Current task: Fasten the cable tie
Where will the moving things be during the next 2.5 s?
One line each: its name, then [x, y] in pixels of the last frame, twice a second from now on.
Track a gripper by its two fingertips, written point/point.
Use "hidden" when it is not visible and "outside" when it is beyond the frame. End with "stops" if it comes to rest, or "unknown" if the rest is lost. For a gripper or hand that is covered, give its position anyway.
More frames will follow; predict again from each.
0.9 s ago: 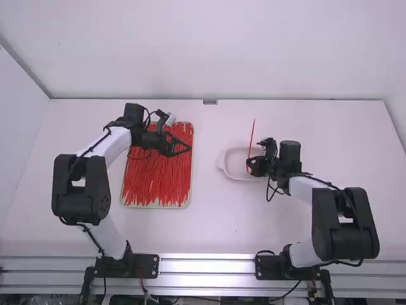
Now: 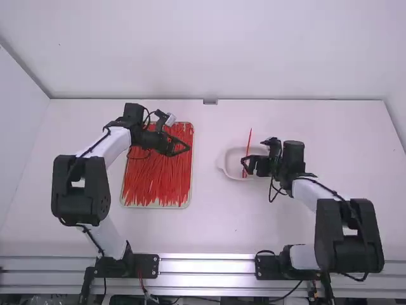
robot's left gripper: [179, 142]/[190, 148] [164, 137]/[181, 142] [149, 139]/[171, 141] [139, 138]/[159, 141] [127, 141]/[140, 142] [131, 163]/[134, 163]
robot's right gripper: [241, 160]/[260, 161] [247, 159]/[269, 159] [244, 158]/[268, 156] [274, 166]/[295, 167] [276, 188]/[287, 188] [285, 179]/[288, 179]

